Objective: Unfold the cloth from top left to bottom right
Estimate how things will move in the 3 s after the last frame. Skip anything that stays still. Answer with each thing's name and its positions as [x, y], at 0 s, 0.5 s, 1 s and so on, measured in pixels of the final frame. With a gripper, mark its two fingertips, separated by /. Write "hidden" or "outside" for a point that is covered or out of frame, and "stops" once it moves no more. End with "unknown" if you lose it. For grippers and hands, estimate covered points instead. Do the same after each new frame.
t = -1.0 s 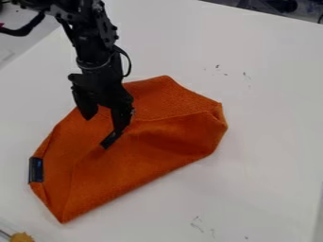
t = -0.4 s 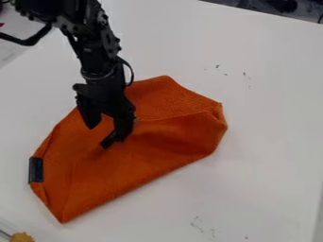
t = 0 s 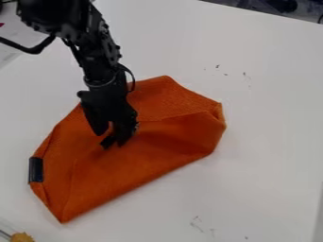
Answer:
orange cloth: [125, 144] [124, 142] [123, 140] [129, 138] [133, 145] [142, 160] [147, 169]
black robot gripper: [100, 135]/[121, 145] [106, 133]/[116, 137] [119, 132]/[123, 133] [153, 150]/[157, 151] [175, 174]/[180, 174] [182, 190]/[208, 186] [186, 199]/[226, 193]

